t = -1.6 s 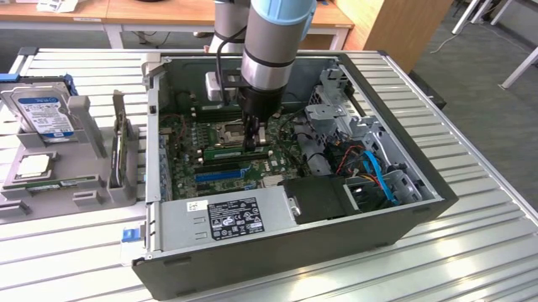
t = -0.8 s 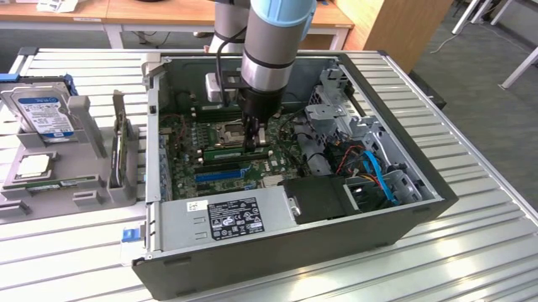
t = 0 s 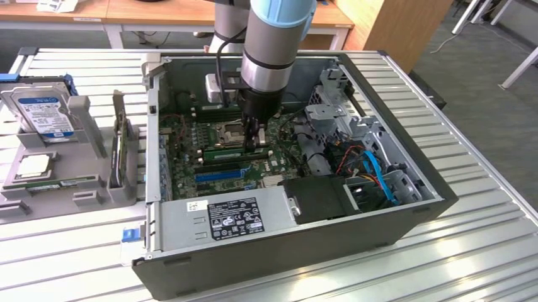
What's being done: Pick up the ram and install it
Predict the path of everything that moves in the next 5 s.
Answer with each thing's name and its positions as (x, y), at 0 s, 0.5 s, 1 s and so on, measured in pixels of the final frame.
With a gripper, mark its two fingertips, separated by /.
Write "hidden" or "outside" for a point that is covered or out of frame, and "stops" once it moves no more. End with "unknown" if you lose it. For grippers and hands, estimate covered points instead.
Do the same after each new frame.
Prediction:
black robot gripper: (249, 153)/(248, 149) (249, 154)/(248, 148) (250, 155)/(247, 147) (251, 155)/(247, 145) (251, 155)/(247, 144) (252, 152)/(248, 141) (252, 148)/(248, 137) (253, 144)/(249, 132) (253, 140)/(249, 128) (254, 136)/(250, 124) (255, 132)/(250, 121)

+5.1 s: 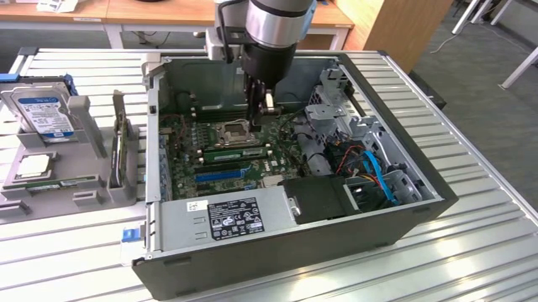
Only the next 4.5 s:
black robot gripper: (255, 132)/(250, 120) (255, 128)/(251, 116) (256, 124)/(252, 113) (257, 121)/(252, 110) (258, 118)/(253, 107) (258, 115)/(253, 104) (258, 114)/(253, 103) (258, 113)/(254, 104) stops

